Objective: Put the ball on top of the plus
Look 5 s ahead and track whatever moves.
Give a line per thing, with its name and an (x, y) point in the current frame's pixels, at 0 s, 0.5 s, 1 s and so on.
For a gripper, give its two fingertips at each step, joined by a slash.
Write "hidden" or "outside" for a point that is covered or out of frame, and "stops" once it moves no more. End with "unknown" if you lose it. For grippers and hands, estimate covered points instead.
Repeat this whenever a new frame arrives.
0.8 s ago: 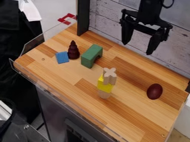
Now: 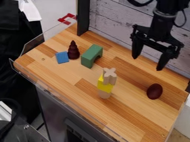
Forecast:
dark red egg-shaped ball: (155, 91) (155, 91) (155, 91) (155, 91) (155, 91) (155, 91) (155, 91) (154, 91) (153, 90) (156, 84) (150, 61)
black robot gripper: (135, 59)/(159, 70) (138, 66)/(162, 78) (142, 73)/(165, 86) (145, 80)/(169, 93) (145, 79)/(167, 92) (144, 81)/(167, 93) (145, 83)/(167, 95) (145, 84)/(164, 95) (144, 86)/(161, 94) (148, 80)/(163, 88) (142, 57)/(158, 66)

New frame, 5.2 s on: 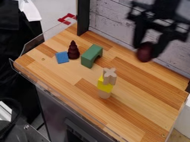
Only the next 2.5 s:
dark red egg-shaped ball: (145, 52) (122, 61) (117, 68) (111, 72) (110, 73) (109, 74)
black robot gripper: (136, 48)/(154, 58) (111, 59)/(131, 66) (107, 66)/(126, 72) (101, 68)/(120, 74) (99, 60)/(122, 68) (97, 53)/(124, 61)

